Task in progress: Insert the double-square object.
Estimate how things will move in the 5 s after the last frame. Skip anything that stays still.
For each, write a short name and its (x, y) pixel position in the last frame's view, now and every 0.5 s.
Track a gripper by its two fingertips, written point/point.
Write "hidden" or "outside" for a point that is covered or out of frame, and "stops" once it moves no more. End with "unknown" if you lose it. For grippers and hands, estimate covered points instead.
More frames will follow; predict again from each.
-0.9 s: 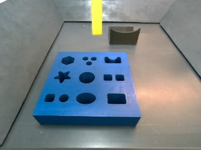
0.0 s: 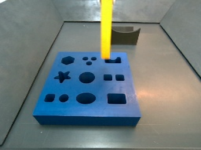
yellow double-square peg: (106, 25) (108, 34) (108, 35) (112, 34) (116, 35) (118, 37) (120, 44) (120, 51) (118, 53) (116, 56) (115, 57)
robot gripper: (101, 13)/(113, 13) (102, 22)/(116, 23) (103, 23)/(115, 27) (108, 21)/(117, 26) (114, 22)/(119, 26) (118, 24)/(121, 29) (121, 31)/(121, 36) (122, 38)/(123, 43) (120, 41)/(120, 46) (118, 44)/(118, 49) (117, 46)/(117, 51)

